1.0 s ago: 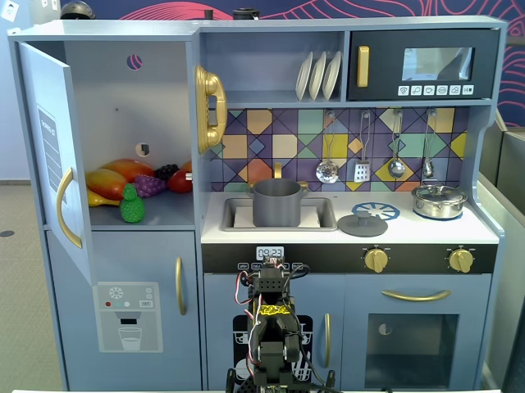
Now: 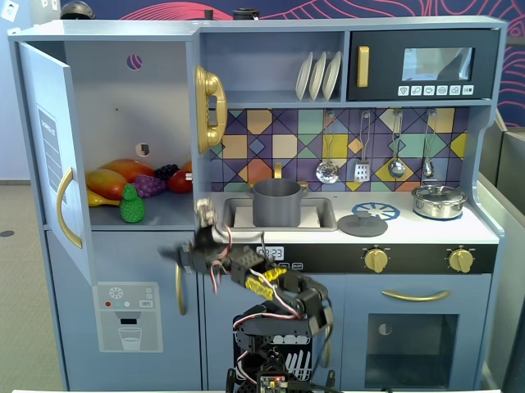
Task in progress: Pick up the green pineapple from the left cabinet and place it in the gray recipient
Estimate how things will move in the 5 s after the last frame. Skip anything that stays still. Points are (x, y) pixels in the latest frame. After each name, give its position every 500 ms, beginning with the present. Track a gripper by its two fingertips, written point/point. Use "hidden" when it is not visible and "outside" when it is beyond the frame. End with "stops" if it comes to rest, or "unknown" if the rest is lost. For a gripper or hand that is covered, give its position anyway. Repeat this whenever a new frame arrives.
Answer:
green toy pineapple: (132, 205) (132, 205) (132, 205) (140, 197) (152, 184) (180, 168) (253, 146) hidden hidden hidden hidden
robot gripper: (158, 251)/(162, 249) (130, 225)/(138, 223) (114, 217)/(138, 208) (120, 210)/(152, 197) (135, 193)/(163, 182) (166, 172)/(191, 166) (241, 144)/(268, 150) (255, 157)/(287, 167) (269, 170)/(305, 184) (270, 242)/(311, 244) (272, 268)/(281, 268)

